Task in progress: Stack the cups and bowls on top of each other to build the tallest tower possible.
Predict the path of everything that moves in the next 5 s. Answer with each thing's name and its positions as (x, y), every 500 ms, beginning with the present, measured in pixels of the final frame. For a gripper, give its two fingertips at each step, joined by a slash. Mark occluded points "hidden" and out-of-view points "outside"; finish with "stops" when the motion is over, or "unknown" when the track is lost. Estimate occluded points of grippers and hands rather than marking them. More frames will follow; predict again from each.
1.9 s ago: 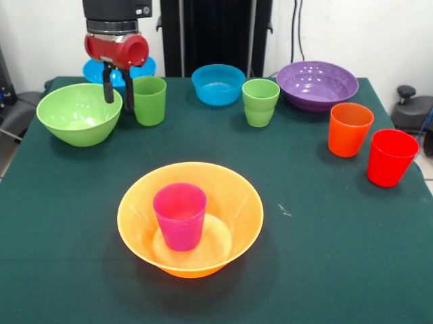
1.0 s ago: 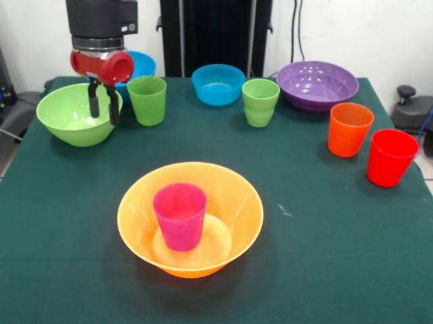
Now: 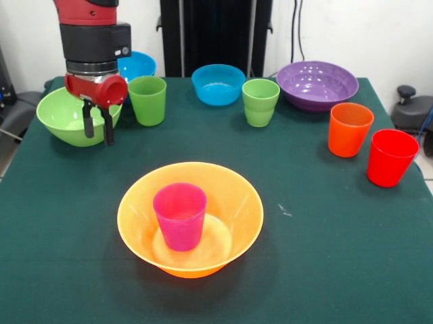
light green bowl: (80, 114) (80, 114) (80, 114) (80, 114) (80, 114) (80, 114) (80, 114) (80, 114) (75, 112) (68, 111) (68, 111)
gripper: (109, 144)/(95, 138) (109, 144)/(95, 138) (112, 145)/(98, 139) (107, 144)/(93, 138) (96, 140)/(82, 134) (91, 132)/(77, 126) (94, 132)/(80, 125) (105, 137)/(90, 131) (122, 140)/(107, 135) (135, 119)/(120, 114) (128, 93)/(115, 88)

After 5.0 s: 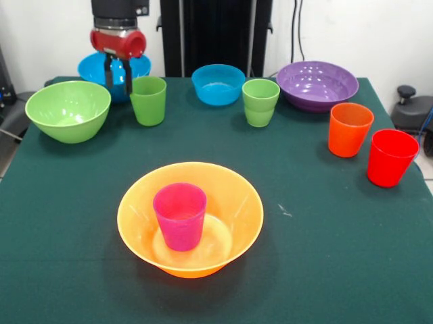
gripper: (125, 89)/(111, 84) (122, 85)/(108, 81) (138, 91)/(124, 87) (141, 93)/(126, 90) (131, 89)/(116, 86) (121, 84)/(107, 82) (128, 89)/(113, 87) (130, 90)/(114, 88) (125, 90)/(109, 88) (109, 97)/(93, 94) (106, 113)/(89, 110)

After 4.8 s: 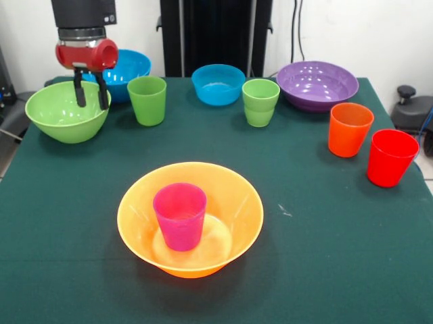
light green bowl: (68, 111) (68, 111) (66, 112) (62, 113) (57, 113) (53, 111) (52, 110) (61, 115) (68, 113) (65, 104) (84, 105)
gripper: (105, 109)/(89, 107) (111, 123)/(94, 121) (115, 129)/(98, 127) (105, 132)/(98, 131) (102, 131)/(94, 130) (82, 117)/(81, 117) (70, 111)/(70, 111) (89, 117)/(89, 117) (96, 117)/(96, 117) (86, 101)/(86, 101) (123, 107)/(123, 107)

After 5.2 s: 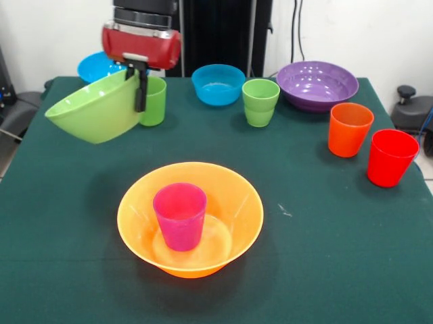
light green bowl: (97, 107) (110, 111) (89, 115) (81, 119) (73, 127) (70, 128) (99, 135) (123, 143) (122, 141) (124, 138) (132, 144)
gripper: (140, 111)/(140, 111) (149, 119)/(149, 119) (128, 124)/(128, 124) (121, 131)/(121, 131) (117, 142)/(117, 142) (107, 140)/(107, 140) (151, 151)/(151, 151) (177, 164)/(177, 164) (167, 157)/(167, 157) (172, 157)/(172, 157) (178, 165)/(178, 165)

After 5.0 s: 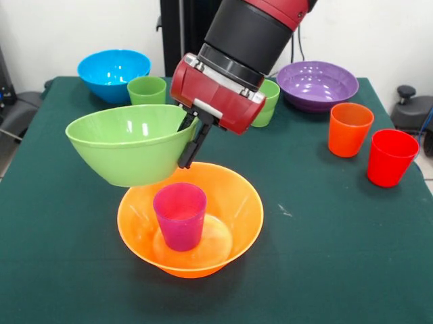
light green bowl: (132, 144) (125, 140) (125, 138) (125, 140) (131, 145) (145, 154) (162, 160) (163, 162) (146, 162) (142, 162) (148, 163)
gripper: (178, 165)/(178, 165) (170, 161)/(170, 161) (170, 158)/(170, 158) (169, 160)/(169, 160) (171, 165)/(171, 165) (185, 175)/(185, 175) (203, 181)/(203, 181) (207, 184)/(207, 184) (183, 184)/(183, 184) (180, 184)/(180, 184) (187, 184)/(187, 184)

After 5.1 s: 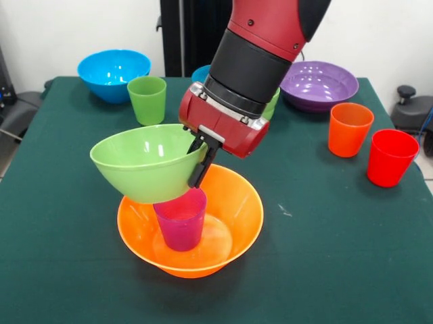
light green bowl: (150, 163) (150, 163) (155, 169) (171, 184) (173, 193) (164, 202) (162, 205) (171, 188) (175, 192) (179, 189) (186, 177)
pink cup: (180, 216) (180, 216) (180, 216) (180, 216) hidden hidden hidden (171, 211) stops
gripper: (188, 184)/(188, 184) (188, 184)/(188, 184) (192, 191)/(192, 191) (211, 206)/(211, 206) (224, 218)/(196, 200) (224, 218)/(197, 201) (216, 211)/(206, 205) (213, 203)/(213, 203) (217, 203)/(217, 203) (220, 199)/(220, 199) (225, 183)/(225, 183)

